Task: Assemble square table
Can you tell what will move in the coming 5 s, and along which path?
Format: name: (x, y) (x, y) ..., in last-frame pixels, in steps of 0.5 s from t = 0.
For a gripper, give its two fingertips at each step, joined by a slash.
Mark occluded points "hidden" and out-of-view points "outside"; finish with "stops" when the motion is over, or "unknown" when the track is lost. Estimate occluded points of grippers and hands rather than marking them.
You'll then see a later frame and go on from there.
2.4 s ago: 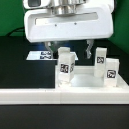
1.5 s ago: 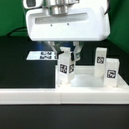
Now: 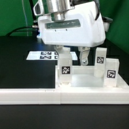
robot gripper: (62, 60)/(83, 65) (60, 62)/(79, 65) (58, 64)/(75, 66) (59, 63)/(70, 66) (63, 61)/(68, 68) (60, 62)/(72, 67) (53, 64)/(79, 66) (52, 65)/(79, 65) (57, 63)/(70, 65) (62, 59)/(68, 65) (62, 57)/(65, 67)

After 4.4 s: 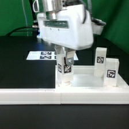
robot gripper: (61, 60)/(68, 65) (62, 57)/(65, 67) (55, 63)/(73, 67) (48, 66)/(79, 65) (55, 67)/(72, 66) (56, 65)/(69, 68) (65, 61)/(67, 69) (67, 60)/(67, 71) (64, 63)/(69, 70) (60, 65)/(71, 69) (58, 67)/(72, 68)

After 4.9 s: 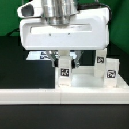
robot gripper: (57, 67)/(73, 68) (62, 65)/(70, 70) (65, 63)/(68, 72) (59, 65)/(70, 74) (50, 67)/(77, 71) (54, 67)/(77, 68) (58, 67)/(73, 69) (62, 66)/(69, 70) (66, 65)/(65, 72) (61, 66)/(73, 73) (58, 67)/(76, 73)

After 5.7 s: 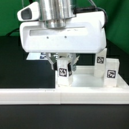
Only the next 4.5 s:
white square tabletop: (89, 78) (89, 78) (89, 78) (89, 78) (89, 78) (89, 78) (89, 78) (88, 78) (88, 76) (88, 75)
robot gripper: (56, 70)/(70, 71) (58, 68)/(66, 74) (67, 66)/(62, 74) (61, 68)/(70, 74) (56, 69)/(76, 75) (56, 69)/(73, 73) (56, 69)/(71, 71) (59, 67)/(65, 73) (64, 67)/(62, 74) (70, 67)/(61, 73)

